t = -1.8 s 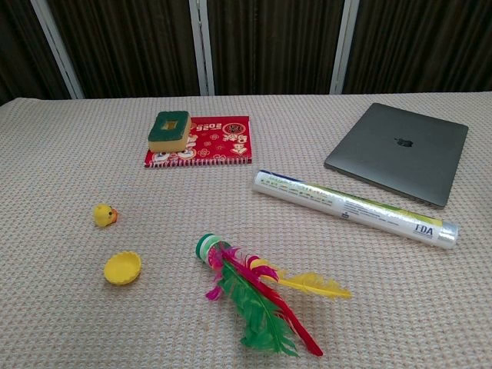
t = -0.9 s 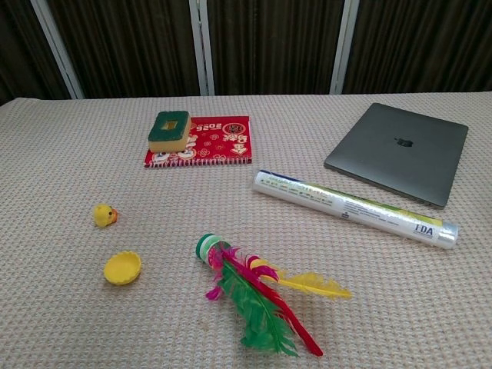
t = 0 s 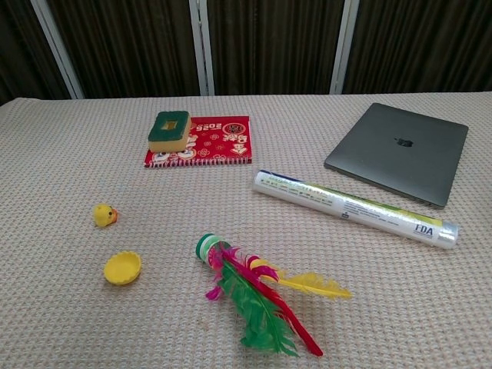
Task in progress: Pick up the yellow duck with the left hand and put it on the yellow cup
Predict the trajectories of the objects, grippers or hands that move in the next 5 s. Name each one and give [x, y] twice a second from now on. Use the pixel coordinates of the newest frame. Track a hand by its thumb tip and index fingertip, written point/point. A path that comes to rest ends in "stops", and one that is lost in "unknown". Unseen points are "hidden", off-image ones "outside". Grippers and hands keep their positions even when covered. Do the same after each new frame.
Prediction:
left robot hand: outside outside outside [60, 198]/[81, 159] [79, 218]/[99, 182] [87, 220]/[102, 192] [94, 223]/[106, 199] [98, 225]/[107, 204] [98, 224]/[106, 204] [101, 222]/[108, 203] [103, 215]/[110, 196]

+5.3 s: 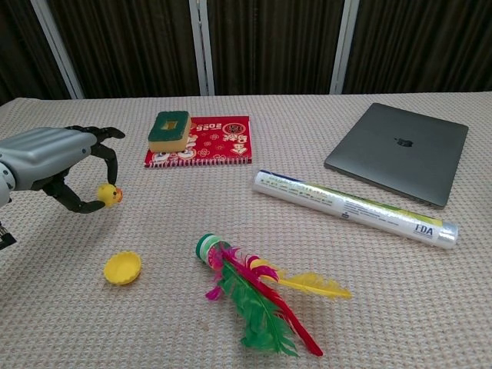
yellow toy duck: [109, 195] [138, 193] [155, 202] [165, 189] [162, 187] [143, 207] [128, 227] [120, 243] [112, 257] [112, 262] [115, 261]
left robot hand: [104, 204]/[111, 184] [133, 203]/[141, 181] [149, 211]/[158, 190] [159, 198]/[167, 176] [156, 197]/[164, 174] [137, 218]/[145, 193] [121, 239]/[130, 212] [114, 255]/[122, 228] [105, 269]/[114, 242] [106, 275]/[115, 248] [110, 272]/[118, 246]

